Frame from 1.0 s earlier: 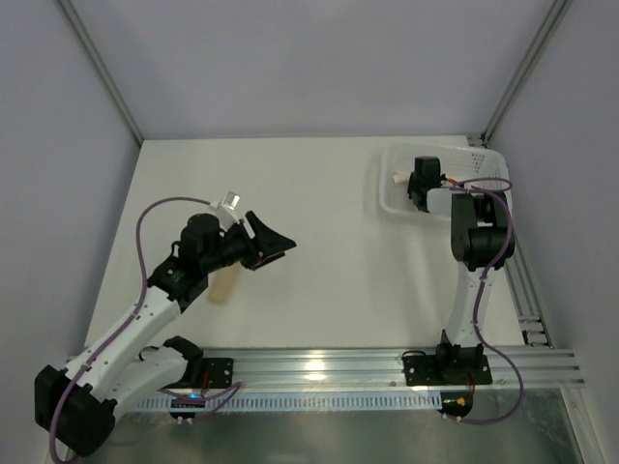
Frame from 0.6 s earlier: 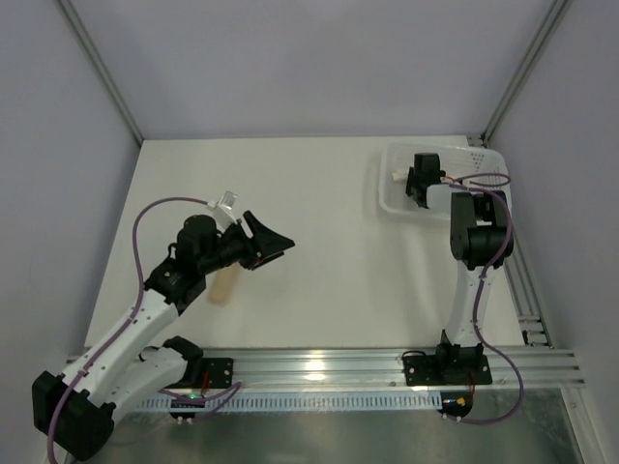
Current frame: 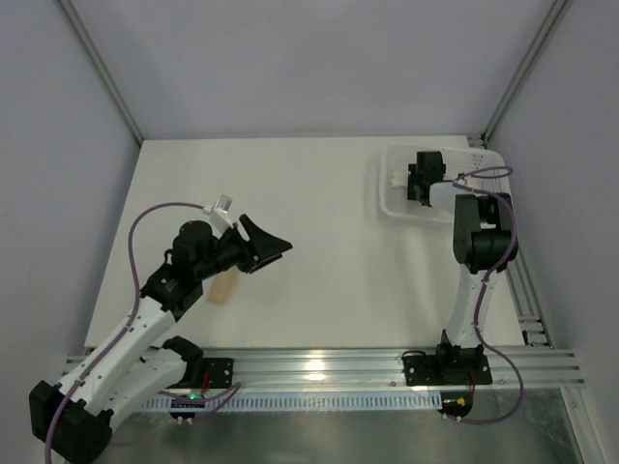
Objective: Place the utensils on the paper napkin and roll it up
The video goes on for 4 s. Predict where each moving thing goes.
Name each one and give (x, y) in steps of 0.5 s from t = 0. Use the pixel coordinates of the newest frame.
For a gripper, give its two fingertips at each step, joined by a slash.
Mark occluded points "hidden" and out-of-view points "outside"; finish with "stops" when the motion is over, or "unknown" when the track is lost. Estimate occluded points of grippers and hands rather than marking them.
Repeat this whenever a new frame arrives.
robot's right gripper: (411, 172)/(411, 188) (410, 175)/(412, 198) (415, 166)/(416, 185) (404, 176)/(404, 176) (396, 184)/(396, 184) (403, 179)/(403, 179) (408, 156)/(408, 156) (415, 163)/(415, 163) (413, 174)/(418, 178)

